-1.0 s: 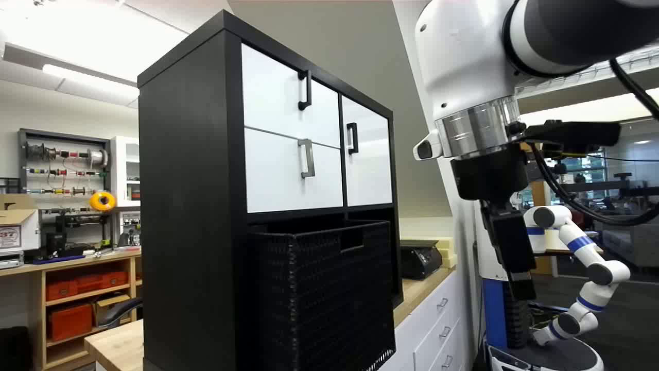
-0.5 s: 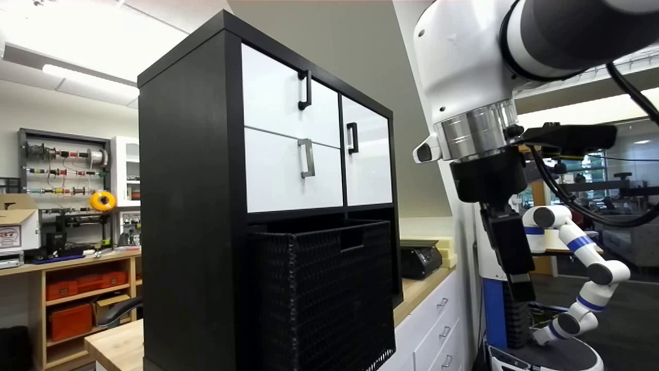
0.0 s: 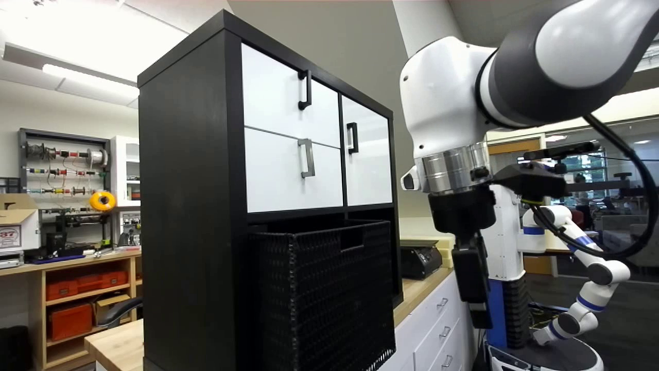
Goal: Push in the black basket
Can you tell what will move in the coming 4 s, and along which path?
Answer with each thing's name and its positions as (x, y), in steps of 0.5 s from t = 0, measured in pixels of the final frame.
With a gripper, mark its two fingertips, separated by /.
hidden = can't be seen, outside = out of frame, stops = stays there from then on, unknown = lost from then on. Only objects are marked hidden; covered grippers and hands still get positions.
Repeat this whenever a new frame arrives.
black woven basket: (320, 300) (320, 300) (320, 300) (314, 299) (308, 297) (301, 296) stops
robot gripper: (482, 328)/(479, 323) (430, 325)/(431, 322) (379, 323)/(383, 321) (355, 317)/(361, 315) (336, 311)/(342, 310) (318, 305)/(324, 304) (312, 308)/(318, 307) (313, 305)/(319, 304) (326, 303)/(333, 302)

